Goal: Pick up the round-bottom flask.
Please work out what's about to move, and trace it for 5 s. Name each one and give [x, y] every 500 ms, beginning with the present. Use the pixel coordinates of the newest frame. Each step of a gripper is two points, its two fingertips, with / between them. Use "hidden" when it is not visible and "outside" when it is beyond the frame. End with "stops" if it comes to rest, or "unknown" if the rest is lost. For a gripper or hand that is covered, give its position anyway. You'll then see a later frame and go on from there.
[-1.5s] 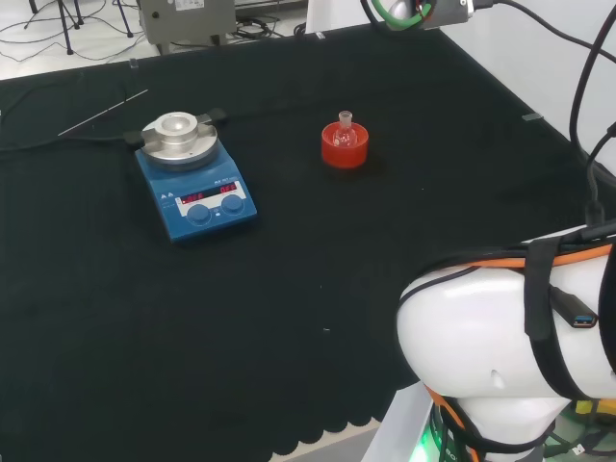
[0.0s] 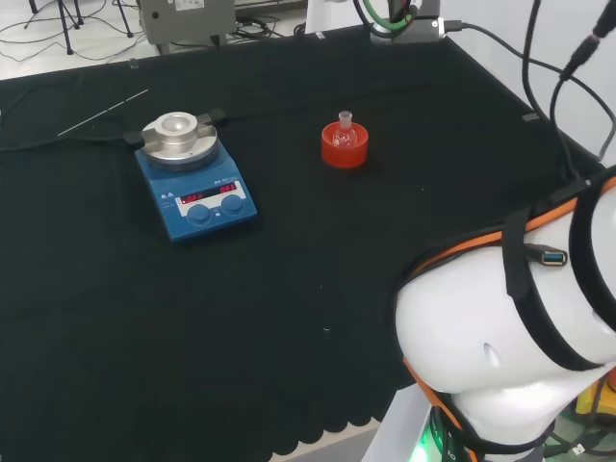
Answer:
robot gripper: outside outside [336, 26]/[344, 29] [327, 53]/[336, 58] [318, 79]/[328, 87] [321, 96]/[330, 104] [328, 112]/[337, 120] [327, 122]/[337, 130] [325, 130]/[335, 138] [331, 129]/[340, 136] [336, 127]/[346, 135]

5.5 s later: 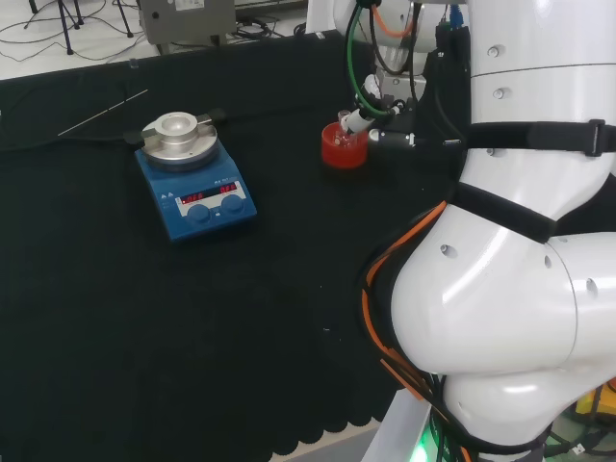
robot gripper: [342, 126]/[351, 134] [341, 127]/[350, 135] [335, 128]/[345, 136] [331, 130]/[341, 138] [328, 131]/[337, 140] [327, 132]/[337, 141] [328, 133]/[338, 141] [329, 134]/[338, 143] [331, 136]/[339, 143] [333, 136]/[340, 143] [336, 135]/[343, 143]

